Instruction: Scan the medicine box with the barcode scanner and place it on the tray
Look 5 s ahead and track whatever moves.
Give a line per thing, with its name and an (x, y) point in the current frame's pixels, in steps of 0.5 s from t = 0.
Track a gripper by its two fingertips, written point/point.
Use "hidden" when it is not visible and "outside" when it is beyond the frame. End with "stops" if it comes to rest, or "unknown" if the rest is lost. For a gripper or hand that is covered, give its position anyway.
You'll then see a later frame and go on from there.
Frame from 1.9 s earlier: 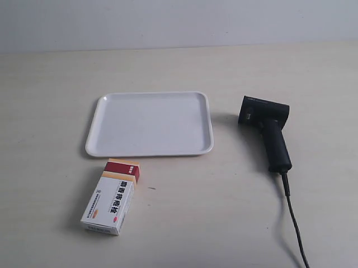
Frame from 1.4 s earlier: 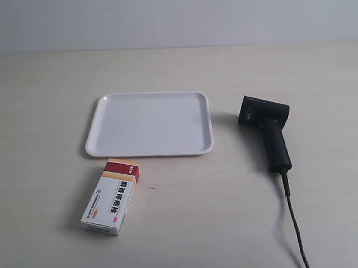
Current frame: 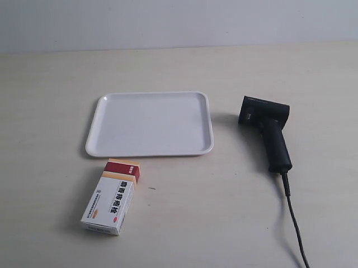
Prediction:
robot's left gripper: outside (24, 106)/(24, 106) (37, 87)/(37, 87) (35, 95)/(36, 95) (67, 99)/(99, 104) (95, 139)/(136, 150) (100, 172)/(140, 182) (102, 169)/(145, 180) (96, 162)/(140, 170) (98, 172)/(140, 181) (102, 178)/(144, 187)
robot's right gripper: outside outside (349, 118)/(349, 118) (334, 89)/(334, 89) (327, 79)/(328, 79) (316, 91)/(320, 92) stops

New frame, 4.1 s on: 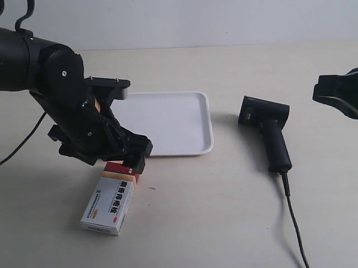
white and red medicine box: (111, 197) (111, 197) (111, 197) (109, 193) (106, 189) (108, 152) (105, 156) (105, 157) (104, 157) (104, 157) (105, 143)
black corded barcode scanner: (269, 131) (269, 131) (269, 131) (269, 131) (269, 131) (269, 131) (269, 131) (269, 131) (269, 131) (270, 131) (275, 123)
robot's left gripper: (97, 161)/(140, 170) (99, 174)/(142, 183) (102, 177)/(144, 187) (107, 181)/(135, 188) (105, 171)/(135, 179) (108, 128)/(139, 136) (106, 132)/(136, 141) (106, 131)/(136, 142) (106, 131)/(136, 142) (107, 130)/(136, 141) (110, 120)/(139, 130)
robot's right gripper: (316, 91)/(320, 92) (316, 91)/(320, 92) (316, 91)/(320, 92) (316, 91)/(320, 92) (319, 98)/(323, 99) (314, 115)/(320, 116) (274, 115)/(315, 124) (260, 125)/(297, 134) (257, 132)/(292, 140) (254, 130)/(288, 137) (262, 128)/(284, 132)

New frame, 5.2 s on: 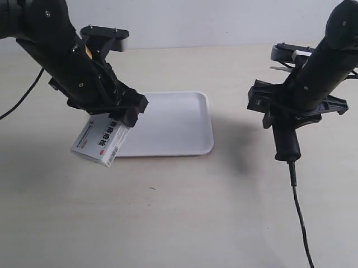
white and red medicine box: (105, 135) (121, 109) (121, 108) (121, 106) (121, 105) (116, 108) (120, 109) (122, 109) (124, 114) (130, 112) (134, 117)
black corded barcode scanner: (278, 118) (248, 130) (245, 135) (241, 140) (239, 140) (263, 124) (275, 124) (273, 128) (272, 130) stops
robot's left gripper: (106, 115)/(134, 123) (119, 95)/(145, 101) (126, 86)/(152, 92) (118, 92)/(144, 97) (118, 93)/(144, 98) (113, 95)/(139, 102) (117, 97)/(143, 102) (120, 97)/(146, 102) (122, 96)/(148, 101) (128, 100)/(152, 106) (133, 106)/(155, 113)
robot's right gripper: (264, 124)/(287, 127) (233, 138)/(256, 137) (218, 151)/(241, 147) (219, 153)/(243, 149) (223, 149)/(247, 144) (242, 136)/(266, 133) (267, 131)/(289, 131) (261, 135)/(283, 135) (261, 138)/(282, 138) (253, 137)/(291, 137) (258, 109)/(300, 112)

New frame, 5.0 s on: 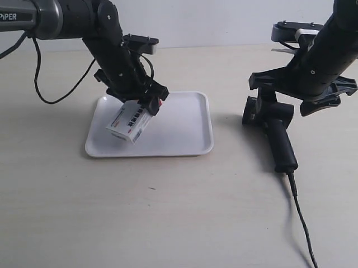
white and red medicine box: (134, 117) (139, 115) (143, 118) (145, 120) stops
robot's left gripper: (133, 106)/(155, 113) (138, 103)/(160, 109) (141, 106)/(163, 113) (139, 105)/(166, 114) (133, 72)/(145, 76) (127, 45)/(127, 45) (42, 5)/(42, 5) outside outside outside outside
robot's right gripper: (258, 109)/(300, 112) (258, 111)/(300, 114) (258, 111)/(300, 114) (258, 111)/(300, 114) (259, 107)/(296, 110) (280, 98)/(280, 98) (303, 18)/(304, 18) outside outside stops

